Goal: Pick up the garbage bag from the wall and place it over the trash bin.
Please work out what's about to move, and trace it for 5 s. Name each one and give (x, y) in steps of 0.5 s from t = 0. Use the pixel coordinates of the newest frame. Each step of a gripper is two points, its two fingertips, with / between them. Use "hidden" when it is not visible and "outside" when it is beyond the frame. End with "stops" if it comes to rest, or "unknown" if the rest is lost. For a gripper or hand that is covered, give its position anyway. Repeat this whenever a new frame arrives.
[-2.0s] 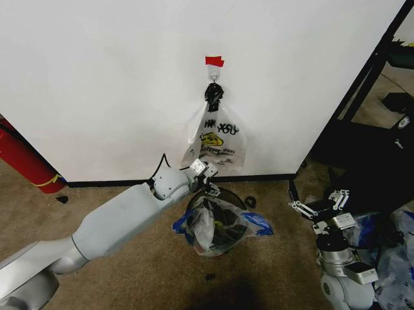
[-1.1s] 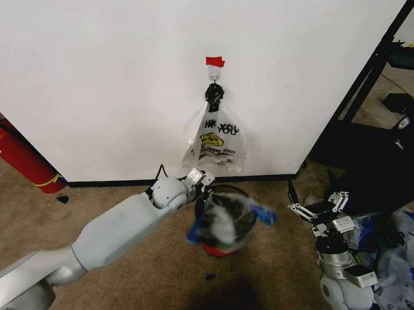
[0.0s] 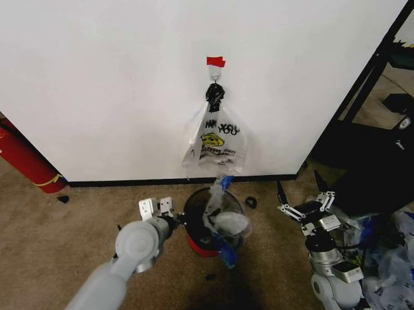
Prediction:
black and red trash bin: (213, 222) (217, 223) (220, 224) stops
robot's left gripper: (188, 215)/(188, 215) (193, 227)/(194, 227) (183, 210)/(196, 211) (204, 191)/(226, 205) (216, 193)/(234, 201) (215, 198)/(220, 201) (207, 199)/(207, 199) (198, 207)/(198, 207) (207, 204)/(207, 204) stops
robot's right gripper: (312, 173)/(281, 184) (320, 179)/(288, 190) (315, 182)/(283, 192) (306, 189)/(277, 199) (301, 190)/(273, 202) (300, 189)/(272, 201) (301, 191)/(274, 201) (272, 196)/(254, 200) (257, 203)/(242, 212) (252, 201)/(238, 204) (251, 209)/(237, 212)

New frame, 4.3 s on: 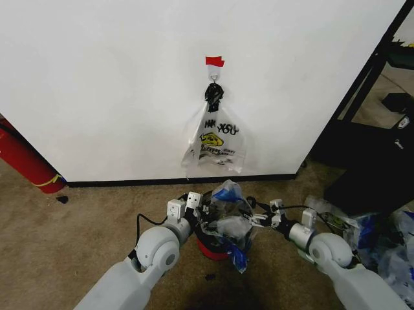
clear plastic bag with blue handles: (230, 222) (230, 222) (231, 222) (231, 223) (230, 219) (228, 214) (222, 216) (219, 217) (219, 215) stops
black and red trash bin: (222, 225) (222, 225) (223, 224) (223, 223) (223, 218) (224, 210) (223, 213) (221, 216) (220, 212) stops
robot's left gripper: (210, 202)/(210, 202) (208, 203)/(209, 203) (206, 206)/(206, 206) (209, 210)/(209, 210) (208, 212)/(208, 212) (202, 201)/(202, 201) (181, 195)/(181, 195) (179, 189)/(184, 191) (180, 183)/(192, 198) (197, 187)/(207, 207) (207, 193)/(213, 204)
robot's right gripper: (255, 204)/(241, 210) (251, 205)/(236, 207) (251, 208)/(240, 211) (246, 206)/(244, 206) (248, 213)/(248, 213) (255, 196)/(255, 196) (252, 199)/(252, 199) (251, 198)/(251, 198) (250, 196)/(249, 196) stops

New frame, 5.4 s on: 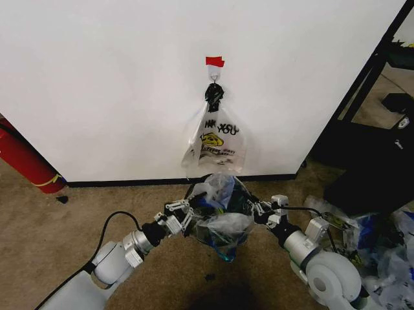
clear plastic bag with blue handles: (223, 214) (220, 211) (217, 209) (223, 204) (231, 204) (236, 207) (238, 208) (252, 200) (264, 194) stops
black and red trash bin: (220, 211) (218, 208) (217, 206) (224, 202) (237, 201) (243, 204) (239, 211) (249, 205) (257, 200) stops
robot's left gripper: (204, 193)/(206, 195) (183, 182)/(183, 182) (179, 193)/(179, 193) (185, 192)/(190, 193) (165, 213)/(183, 213) (164, 233)/(186, 232) (163, 233)/(185, 232) (165, 234)/(187, 234) (162, 235)/(185, 235) (161, 236)/(184, 236) (159, 236)/(181, 235)
robot's right gripper: (245, 194)/(245, 194) (240, 195)/(240, 195) (247, 191)/(247, 191) (255, 186)/(255, 186) (266, 187)/(266, 187) (260, 191)/(260, 191) (275, 200)/(275, 200) (285, 206)/(284, 206) (284, 207)/(281, 207) (290, 201)/(277, 198) (291, 198)/(278, 196)

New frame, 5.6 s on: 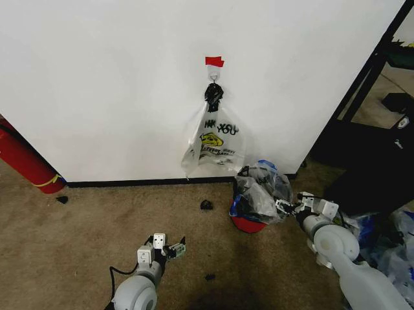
clear plastic bag with blue handles: (261, 193) (265, 200) (267, 200) (264, 191) (257, 192) (254, 193) (253, 194) (254, 195) (252, 195) (250, 195) (247, 197)
black and red trash bin: (257, 200) (261, 203) (264, 200) (260, 191) (250, 190) (246, 191) (245, 193) stops
robot's left gripper: (162, 237)/(184, 238) (162, 237)/(184, 238) (172, 227)/(195, 231) (201, 228)/(223, 236) (212, 221)/(236, 235) (215, 222)/(225, 227) (207, 228)/(207, 228) (209, 227)/(212, 228) (215, 224)/(231, 234) (218, 226)/(222, 228) (201, 224)/(201, 224)
robot's right gripper: (295, 204)/(276, 197) (289, 208)/(281, 206) (286, 201)/(285, 201) (285, 186)/(285, 186) (274, 188)/(273, 188) (268, 188)/(268, 188) (270, 189)/(270, 189) (273, 191)/(273, 191) (270, 193)/(270, 193) stops

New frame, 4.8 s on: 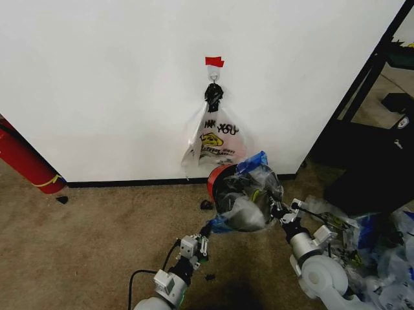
clear plastic bag with blue handles: (249, 195) (245, 200) (248, 200) (243, 205) (236, 208) (228, 210) (225, 210) (221, 209) (220, 212) (226, 203) (232, 193)
black and red trash bin: (245, 196) (244, 197) (251, 197) (244, 202) (237, 204) (230, 206) (227, 208) (224, 210) (222, 213) (230, 206) (234, 194)
robot's left gripper: (212, 224)/(212, 224) (187, 227)/(187, 227) (188, 213)/(197, 217) (187, 192)/(210, 209) (199, 181)/(212, 201) (203, 182)/(211, 191) (208, 187)/(208, 187) (178, 179)/(178, 179) (181, 183)/(181, 183) (163, 184)/(177, 188) (205, 183)/(230, 190)
robot's right gripper: (269, 192)/(269, 192) (268, 194)/(268, 194) (274, 194)/(274, 194) (270, 193)/(270, 193) (257, 196)/(257, 196) (253, 196)/(253, 196) (252, 197)/(252, 197) (256, 195)/(256, 195) (247, 199)/(247, 199) (256, 199)/(256, 199) (258, 194)/(258, 194)

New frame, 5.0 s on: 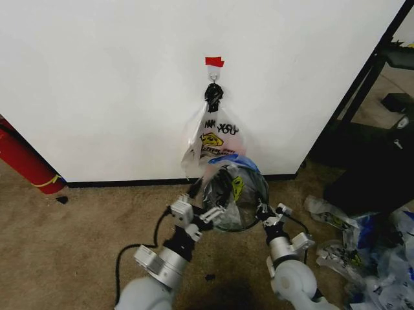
clear plastic bag with blue handles: (232, 193) (219, 192) (213, 192) (200, 196) (194, 202) (192, 207) (196, 205) (196, 207) (194, 209) (193, 212) (193, 214)
black and red trash bin: (234, 194) (222, 194) (216, 195) (204, 202) (197, 209) (194, 213) (197, 209) (196, 210) (195, 212) (194, 214) (193, 216)
robot's left gripper: (205, 183)/(230, 190) (228, 201)/(235, 199) (219, 205)/(220, 205) (197, 200)/(198, 200) (189, 194)/(189, 194) (186, 184)/(186, 184) (191, 185)/(191, 185) (206, 193)/(206, 193) (195, 188)/(195, 188) (187, 188)/(187, 188) (215, 196)/(216, 196)
robot's right gripper: (258, 194)/(258, 194) (246, 193)/(246, 193) (243, 192)/(242, 192) (230, 195)/(230, 195) (220, 200)/(220, 200) (220, 206)/(219, 206) (222, 202)/(222, 202) (222, 200)/(222, 200) (218, 208)/(218, 208) (210, 213)/(210, 213) (229, 200)/(229, 200)

